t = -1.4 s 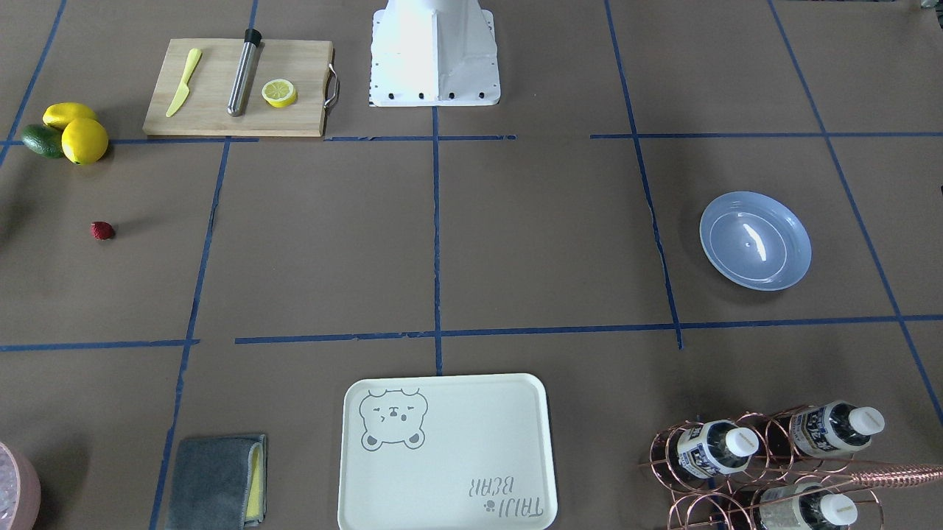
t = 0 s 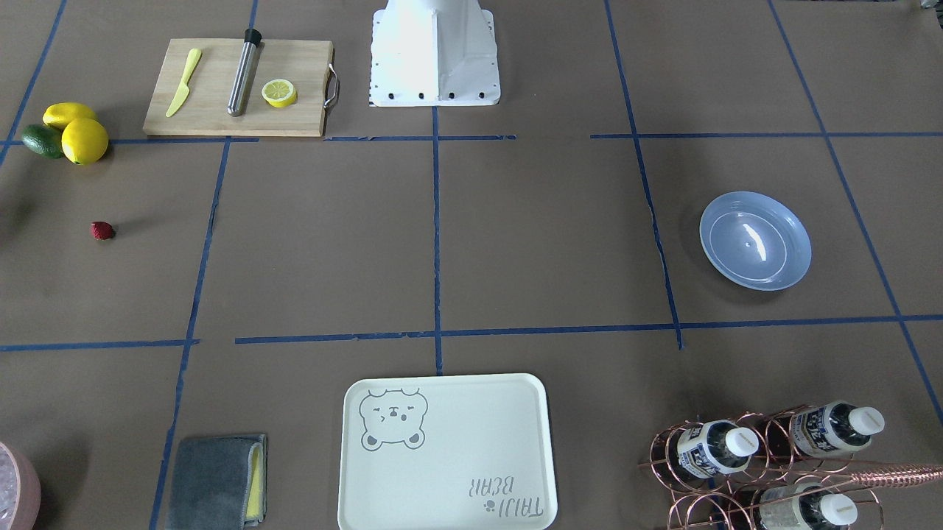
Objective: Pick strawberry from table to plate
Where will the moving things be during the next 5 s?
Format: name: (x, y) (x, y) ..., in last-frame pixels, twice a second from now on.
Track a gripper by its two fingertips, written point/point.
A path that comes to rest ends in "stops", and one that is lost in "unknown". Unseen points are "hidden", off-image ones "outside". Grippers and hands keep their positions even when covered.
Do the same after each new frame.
light blue plate: (756, 240) (756, 240) (756, 240) (735, 234) (706, 226) (652, 221) (563, 220) (475, 220) (437, 220) stops
robot's left gripper: outside (940, 280)/(879, 248) (851, 277)/(804, 259) (804, 272)/(778, 264) (775, 260)/(772, 259) (728, 258)/(725, 257) (589, 270)/(586, 269) (502, 241)/(499, 240) (489, 235)/(485, 234) (503, 239)/(480, 232) (657, 278)/(602, 257)

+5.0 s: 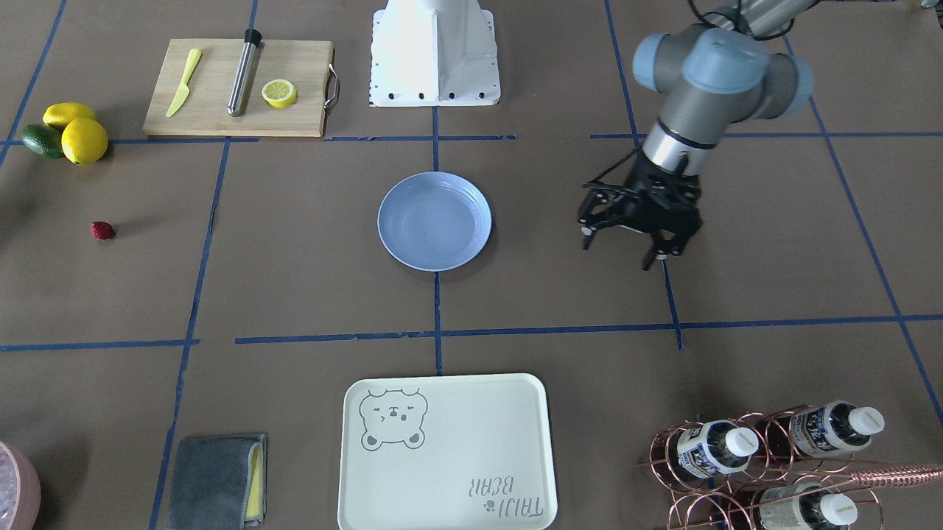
small red strawberry: (102, 231) (102, 231) (102, 231) (102, 231) (102, 231) (102, 231) (179, 224) (268, 216) (358, 208) (403, 214) (434, 218)
robot's left gripper: (657, 278)/(602, 257) outside/(922, 270) outside outside stops
robot's right gripper: outside outside (63, 205)/outside (109, 213)/(50, 228) (118, 233)/(62, 246) (117, 238)/(78, 247) (124, 234)/(107, 239) (210, 229)/(193, 234) (369, 220)/(351, 223) (441, 231)/(425, 231) (444, 232)/(428, 232)

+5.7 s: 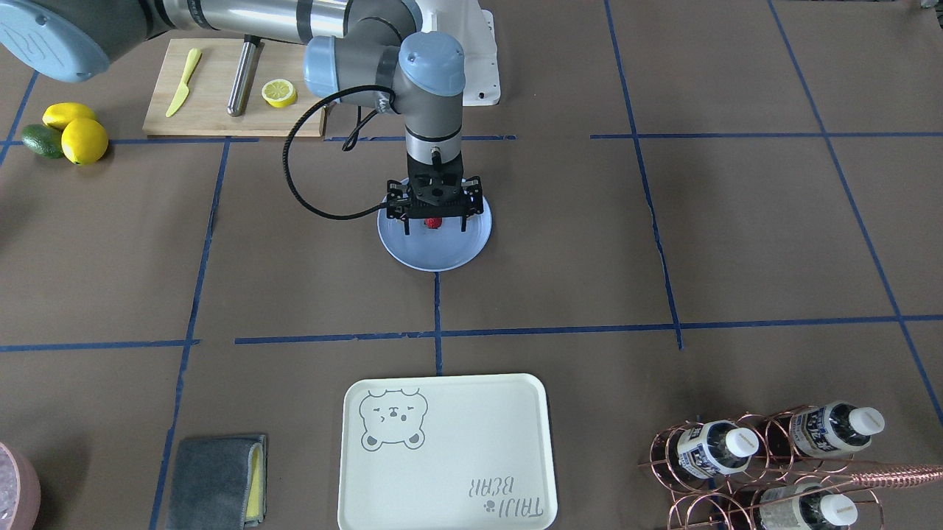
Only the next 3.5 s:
robot's right gripper: (460, 234)/(408, 237) (311, 269)/(247, 283) (45, 278)/outside outside outside stops

